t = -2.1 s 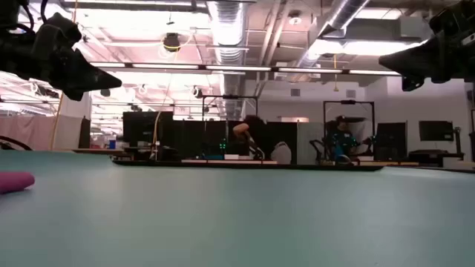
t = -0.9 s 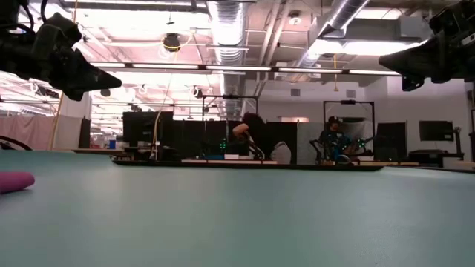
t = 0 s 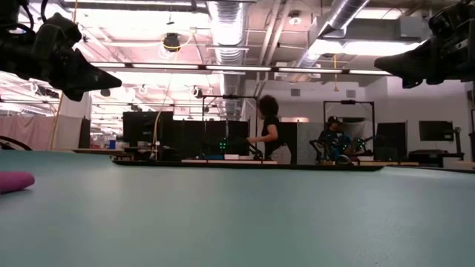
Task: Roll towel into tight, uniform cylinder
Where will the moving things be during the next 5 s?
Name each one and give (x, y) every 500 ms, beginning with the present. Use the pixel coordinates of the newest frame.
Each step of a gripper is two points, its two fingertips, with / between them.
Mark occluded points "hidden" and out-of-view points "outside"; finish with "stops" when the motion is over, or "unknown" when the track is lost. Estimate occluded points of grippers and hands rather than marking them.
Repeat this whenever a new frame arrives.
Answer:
magenta towel: (13, 182) (13, 182) (13, 182) (13, 182) (13, 182) (13, 182) (13, 182) (13, 183) (131, 150) (150, 159) (148, 162)
robot's left gripper: (120, 83)/(120, 83) (118, 79)/(118, 79) (120, 82)/(120, 82) (118, 33)/(117, 33) outside (134, 24)/(131, 17) (117, 32)/(113, 24) (113, 37)/(108, 30) (112, 37)/(108, 30) (95, 71)/(87, 64) (112, 88)/(104, 81)
robot's right gripper: (375, 70)/(373, 71) (375, 69)/(373, 71) (373, 72)/(372, 74) (375, 25)/(372, 29) outside/(283, 18) (113, 61)/(136, 73) outside/(26, 104) outside (153, 52)/(153, 52) (228, 143)/(237, 135) (200, 57)/(224, 57)

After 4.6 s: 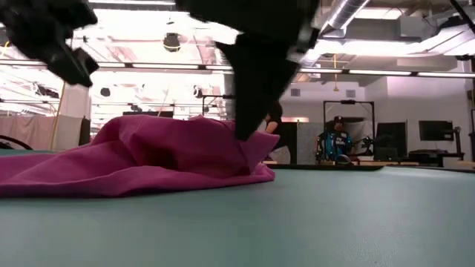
magenta towel: (148, 162) (148, 162) (148, 162) (152, 160) (173, 147) (193, 135) (215, 127) (242, 137) (269, 148) (249, 147) (191, 148)
robot's left gripper: (93, 89)/(84, 82) (113, 86)/(105, 79) (105, 95)/(96, 89) (104, 96)/(95, 91) (107, 95)/(99, 89) (127, 51)/(111, 46) (153, 60)/(129, 53) (165, 120)/(140, 119) (159, 164)/(137, 165) (171, 116)/(171, 116) (70, 69)/(70, 69)
robot's right gripper: (243, 140)/(252, 129) (176, 64)/(202, 67) (177, 115)/(199, 112) (197, 165)/(209, 157) (199, 46)/(199, 46) outside outside outside outside (413, 118)/(412, 118) (317, 135)/(317, 135)

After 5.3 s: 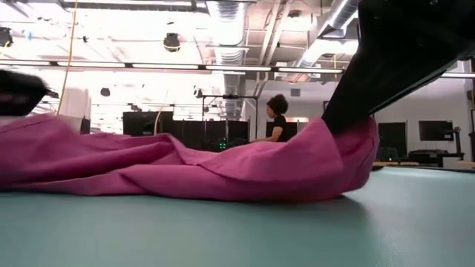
magenta towel: (189, 166) (193, 168) (193, 168) (193, 168) (175, 142) (174, 108) (179, 95) (201, 93) (221, 102) (228, 119) (235, 135)
robot's left gripper: outside outside outside outside outside outside outside outside (118, 11)/(118, 11) (145, 62)/(145, 62) (158, 88)/(158, 88)
robot's right gripper: (317, 135)/(317, 135) (313, 135)/(313, 135) (313, 135)/(313, 135) (313, 134)/(313, 134) (262, 32)/(262, 32) outside outside outside (280, 15)/(280, 15) (296, 69)/(296, 69) (314, 102)/(314, 102)

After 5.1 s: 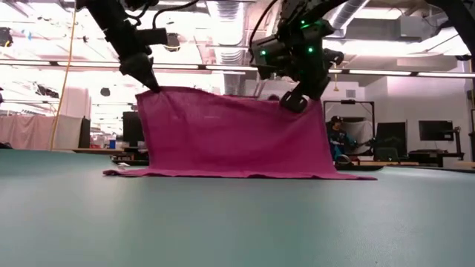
magenta towel: (236, 138) (230, 147) (219, 156) (208, 162) (208, 162) (210, 162) (219, 155) (230, 147) (240, 139) (240, 137) (231, 143)
robot's left gripper: (158, 91)/(158, 91) (137, 103)/(137, 103) (127, 137)/(127, 137) (134, 135)/(134, 135) (134, 135)/(134, 135) (137, 133)/(137, 133) (137, 134)/(137, 134) (132, 134)/(132, 134) (167, 97)/(167, 97) (171, 92)/(171, 92) (162, 104)/(162, 104)
robot's right gripper: (314, 105)/(314, 104) (326, 127)/(326, 127) (327, 141)/(328, 139) (312, 143)/(314, 130) (318, 176)/(320, 162) (311, 179)/(312, 166) (312, 177)/(312, 172) (310, 150)/(310, 149) (310, 98)/(310, 98) (311, 94)/(311, 94) (312, 113)/(313, 112)

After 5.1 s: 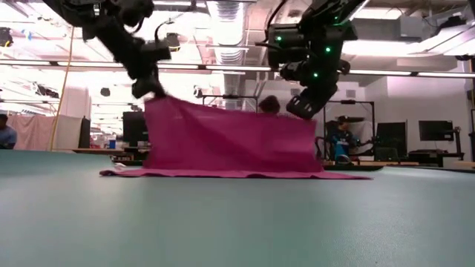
magenta towel: (229, 145) (200, 156) (200, 157) (200, 158) (209, 154) (218, 151) (223, 148) (226, 147) (227, 148) (226, 148) (233, 156)
robot's left gripper: (165, 92)/(165, 92) (163, 101)/(163, 101) (162, 109)/(162, 109) (163, 110)/(163, 110) (163, 110)/(163, 110) (164, 109)/(164, 109) (165, 108)/(165, 108) (160, 111)/(160, 111) (155, 120)/(155, 120) (144, 125)/(144, 125) (134, 129)/(134, 129)
robot's right gripper: (315, 115)/(315, 114) (303, 136)/(304, 134) (283, 156)/(288, 155) (282, 181)/(286, 177) (280, 160)/(280, 160) (292, 130)/(292, 130) (296, 110)/(296, 110) (300, 110)/(300, 110) (310, 119)/(310, 119) (318, 113)/(318, 113) (326, 128)/(326, 128)

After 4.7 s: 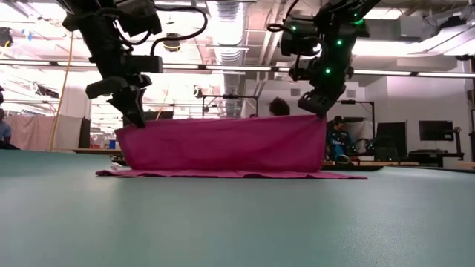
magenta towel: (226, 148) (237, 162) (249, 166) stops
robot's left gripper: (142, 126)/(142, 126) (129, 130)/(129, 130) (133, 140)/(133, 140) (131, 149)/(127, 151) (128, 165)/(119, 173) (128, 163)/(122, 167) (122, 170)/(120, 171) (124, 165)/(124, 166) (125, 153)/(125, 153) (130, 156)/(123, 161) (128, 163)/(121, 169)
robot's right gripper: (320, 118)/(320, 118) (329, 132)/(329, 132) (326, 134)/(326, 134) (326, 136)/(326, 136) (326, 137)/(326, 137) stops

